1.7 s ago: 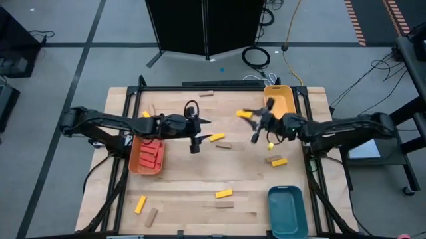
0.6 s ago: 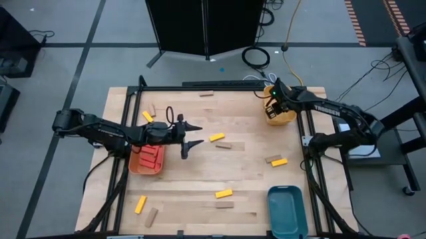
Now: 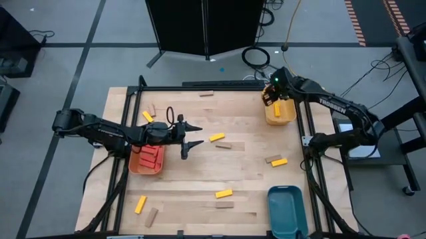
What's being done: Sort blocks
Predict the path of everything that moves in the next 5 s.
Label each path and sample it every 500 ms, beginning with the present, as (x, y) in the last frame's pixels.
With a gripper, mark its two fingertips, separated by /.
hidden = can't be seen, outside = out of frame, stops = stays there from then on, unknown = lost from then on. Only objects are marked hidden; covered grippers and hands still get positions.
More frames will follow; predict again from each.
yellow block: (217, 137) (217, 137) (217, 137) (217, 137) (217, 137) (217, 137) (222, 138) (223, 139) stops
robot's left gripper: (203, 130)/(204, 141) (204, 130)/(207, 141) (214, 131)/(217, 141) (210, 133)/(214, 142) (211, 137)/(213, 143) (212, 139)/(213, 142) (216, 137)/(217, 141) (217, 142)/(217, 146) (217, 141)/(217, 146) (217, 142)/(217, 146) (200, 129)/(203, 138)
robot's right gripper: (270, 94)/(276, 90) (235, 125)/(237, 120) (231, 140)/(232, 133) (230, 142)/(231, 135) (230, 142)/(231, 135) (230, 147)/(231, 140) (231, 148)/(231, 140) (225, 148)/(225, 136) (225, 149)/(225, 138) (225, 144)/(225, 140) (244, 124)/(245, 120)

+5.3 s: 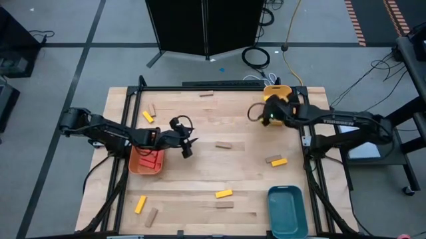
robot's left gripper: (195, 130)/(199, 138) (205, 137)/(206, 147) (208, 144)/(208, 155) (214, 161)/(211, 171) (215, 176)/(212, 186) (219, 197)/(217, 208) (218, 194)/(217, 205) (220, 190)/(219, 200) (222, 190)/(222, 201) (222, 192)/(222, 196) (221, 185)/(221, 189)
robot's right gripper: (269, 105)/(273, 103) (278, 102)/(284, 99) (268, 110)/(275, 106) (239, 140)/(240, 133) (255, 195)/(247, 186) (248, 184)/(242, 176) (243, 183)/(237, 177) (239, 186)/(234, 179) (237, 187)/(232, 180) (236, 188)/(232, 180) (229, 190)/(226, 180)

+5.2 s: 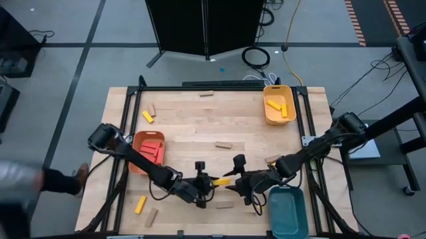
yellow block: (222, 182) (221, 179) (224, 177) (226, 174) (225, 172) (241, 152) (254, 137) (265, 124) (274, 114) stops
robot's left gripper: (219, 180)/(219, 184) (218, 178)/(218, 182) (223, 173)/(224, 178) (224, 173)/(225, 177) (224, 170)/(225, 175) (219, 160)/(221, 172) (201, 155)/(202, 167) (191, 149)/(191, 161) (193, 149)/(193, 162) (198, 140)/(201, 152) (159, 98)/(164, 107)
robot's right gripper: (226, 187)/(224, 176) (228, 182)/(225, 170) (229, 183)/(226, 170) (229, 176)/(229, 164) (230, 172)/(230, 167) (242, 158)/(242, 154) (271, 117)/(274, 114) (280, 104)/(284, 102) (278, 105)/(283, 102) (276, 106)/(284, 101) (253, 111)/(258, 103)

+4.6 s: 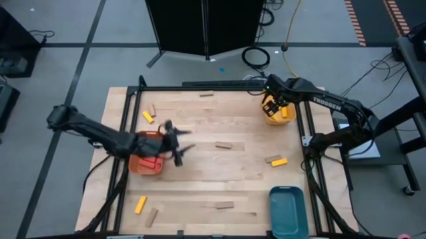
robot's left gripper: (193, 132)/(196, 144) (156, 95)/(160, 105) (148, 106)/(145, 114) (149, 112)/(146, 119) (147, 113)/(144, 119) (151, 110)/(148, 117) (157, 115)/(156, 123) (157, 110)/(153, 117) (147, 117)/(143, 123) (150, 115)/(147, 122) (152, 117)/(148, 123)
robot's right gripper: (273, 106)/(281, 100) (249, 114)/(254, 106) (246, 127)/(249, 118) (244, 126)/(247, 117) (247, 128)/(251, 119) (246, 127)/(250, 119) (247, 128)/(251, 119) (249, 130)/(255, 124) stops

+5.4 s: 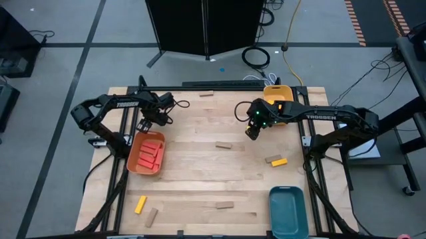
yellow block: hidden hidden hidden hidden (152, 115) (152, 115) hidden hidden hidden hidden (201, 104)
robot's left gripper: (151, 117)/(148, 123) (151, 116)/(147, 122) (152, 114)/(148, 120) (153, 112)/(149, 119) (154, 105)/(151, 112) (147, 107)/(144, 114) (148, 112)/(144, 118) (151, 112)/(148, 119) (151, 115)/(148, 119) (164, 113)/(163, 116) (203, 104)/(203, 107)
robot's right gripper: (247, 128)/(252, 121) (247, 128)/(252, 122) (247, 128)/(252, 122) (246, 130)/(251, 123) (246, 130)/(251, 123) (246, 131)/(251, 123) (246, 130)/(251, 123) (245, 130)/(250, 123) (246, 130)/(250, 123) (245, 134)/(249, 127) (224, 118)/(227, 111)

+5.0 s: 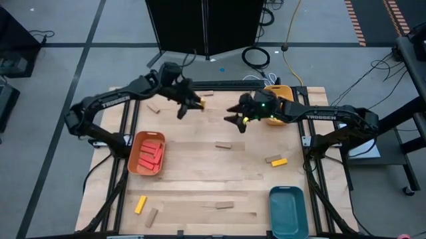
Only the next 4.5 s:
yellow block: (201, 104) (218, 105) (219, 105) (220, 105) (241, 107) (262, 108) (278, 110) (279, 111) (279, 111) hidden
robot's left gripper: (203, 104)/(203, 107) (220, 106)/(220, 110) (222, 106)/(222, 110) (222, 105)/(222, 109) (222, 102)/(222, 110) (204, 102)/(206, 111) (205, 103)/(207, 112) (199, 113)/(200, 122) stops
robot's right gripper: (224, 118)/(227, 111) (219, 110)/(221, 99) (219, 109)/(221, 99) (216, 109)/(218, 101) (218, 104)/(219, 101) (254, 98)/(257, 95) (270, 100)/(274, 98) (276, 103)/(281, 100) (269, 107)/(273, 103) (276, 149)/(275, 143)

